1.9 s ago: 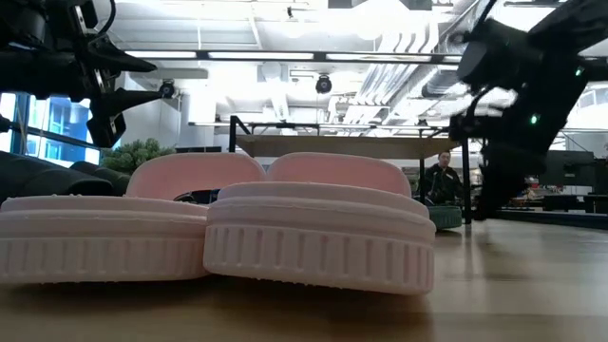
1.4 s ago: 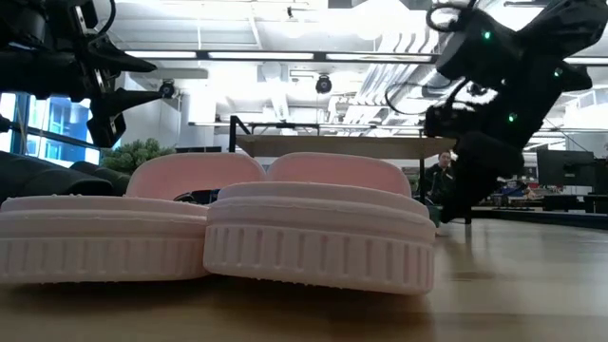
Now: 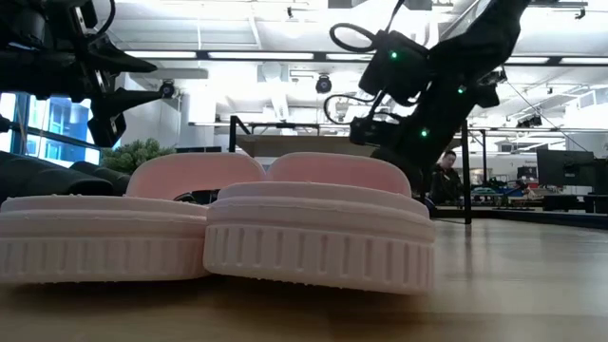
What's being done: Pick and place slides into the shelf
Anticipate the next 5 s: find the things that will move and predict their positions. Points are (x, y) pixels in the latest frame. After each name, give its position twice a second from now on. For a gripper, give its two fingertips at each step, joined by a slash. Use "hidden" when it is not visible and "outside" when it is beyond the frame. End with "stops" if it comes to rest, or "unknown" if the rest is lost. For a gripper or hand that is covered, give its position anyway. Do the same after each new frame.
robot's right gripper: (366, 227)/(366, 227) (372, 202)/(372, 202) (384, 192)/(384, 192) (381, 215)/(381, 215) (366, 213)/(366, 213) (356, 207)/(356, 207) (354, 202)/(354, 202) (352, 191)/(352, 191) (298, 213)/(298, 213) (312, 228)/(312, 228) (322, 225)/(322, 225)

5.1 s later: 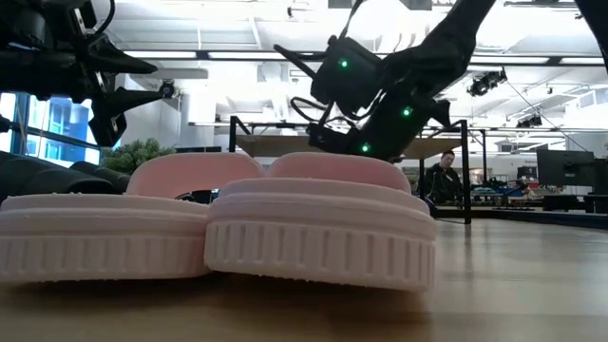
robot's right gripper: (322, 224)/(322, 224) (314, 218)/(314, 218) (358, 204)/(358, 204) (365, 219)/(365, 219) (355, 213)/(355, 213) (341, 212)/(341, 212) (351, 218)/(351, 218) (356, 221)/(356, 221) (371, 208)/(371, 208) (375, 56)/(375, 56) outside

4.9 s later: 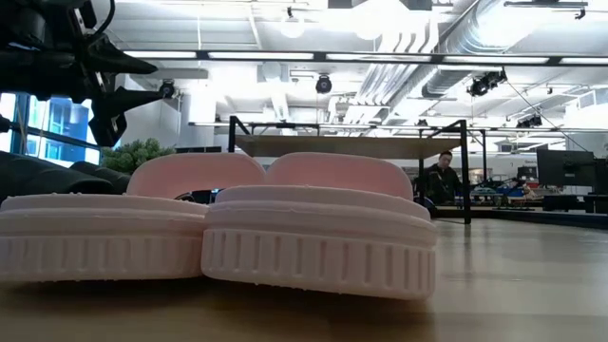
pink slide sandal: (319, 227) (319, 227) (319, 227) (319, 226) (388, 219) (399, 197) (439, 126) (449, 183) (436, 209) stops
robot's right gripper: outside outside/(364, 3) (353, 85)/(352, 80) (367, 171)/(368, 154) (353, 171)/(355, 156) (372, 140)/(372, 139) (415, 111)/(415, 111) (461, 162)/(461, 162) (428, 192)/(428, 192) (422, 197)/(422, 197) (427, 192)/(427, 192)

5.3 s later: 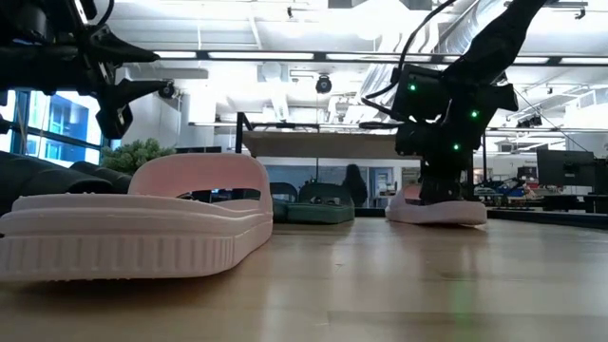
robot's left gripper: (166, 82)/(161, 59) (168, 74)/(161, 54) (206, 84)/(209, 70) (241, 89)/(251, 86) (244, 124)/(255, 121) (241, 129)/(252, 127) stops
robot's right gripper: (430, 191)/(430, 191) (431, 193)/(431, 193) (433, 195)/(433, 195) (433, 195)/(433, 195) (433, 195)/(433, 195) (433, 195)/(433, 195) (433, 195)/(433, 195) (433, 195)/(433, 195) (433, 195)/(434, 195) (433, 198)/(434, 193) (440, 189)/(442, 177)

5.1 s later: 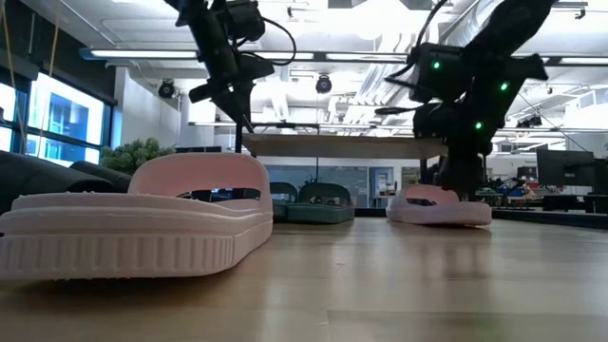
robot's right gripper: (445, 188)/(447, 177) (488, 174)/(486, 170) (482, 210)/(482, 210) (467, 219)/(467, 219) (442, 207)/(442, 207) (398, 201)/(398, 201) (391, 214)/(391, 214) (405, 217)/(405, 217) (409, 223)/(409, 223) (402, 223)/(402, 223) (391, 193)/(391, 193)

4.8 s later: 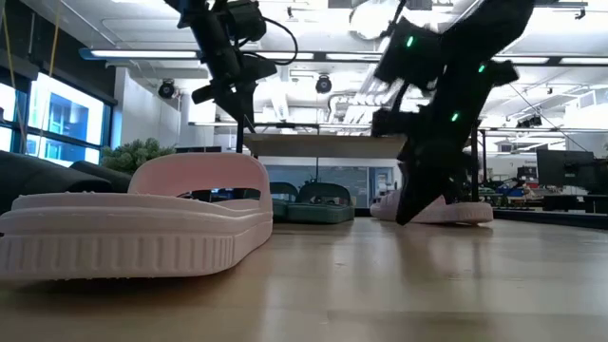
pink slide sandal: (139, 220) (139, 220) (139, 220) (139, 220) (177, 211) (278, 190) (388, 146) (457, 138) (443, 186) (405, 197) (402, 197)
robot's right gripper: (400, 224)/(400, 224) (359, 94)/(354, 95) (294, 72)/(290, 65) (236, 145)/(239, 127) (235, 170)/(240, 152) (264, 174)/(264, 172) (369, 97)/(369, 97) (446, 109)/(446, 109) (419, 176)/(419, 176) (398, 187)/(398, 187) (403, 187)/(403, 187)

